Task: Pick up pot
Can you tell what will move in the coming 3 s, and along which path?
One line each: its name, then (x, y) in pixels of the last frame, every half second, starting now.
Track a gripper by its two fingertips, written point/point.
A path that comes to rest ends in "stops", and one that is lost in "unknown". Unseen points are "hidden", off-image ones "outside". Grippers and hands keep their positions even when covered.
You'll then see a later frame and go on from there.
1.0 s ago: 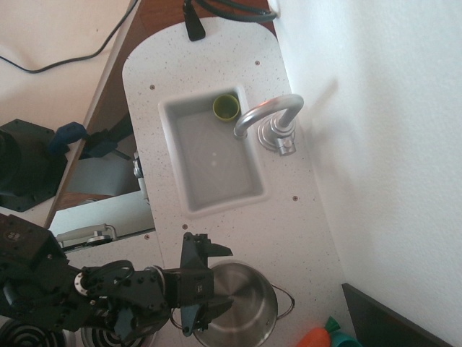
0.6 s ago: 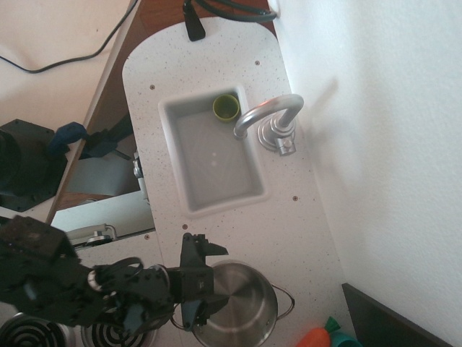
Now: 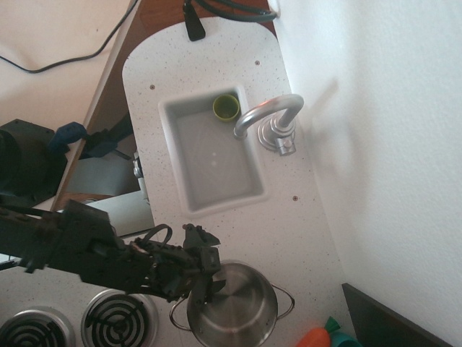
steel pot: (232, 305) (234, 309) (221, 314) (213, 318) (205, 322) (200, 322) (196, 320)
black robot gripper: (220, 243)/(225, 282) (224, 247)/(229, 282) (227, 258)/(228, 278) (224, 266)/(224, 283) (221, 273)/(219, 289) (219, 275)/(216, 290) (214, 273)/(211, 288)

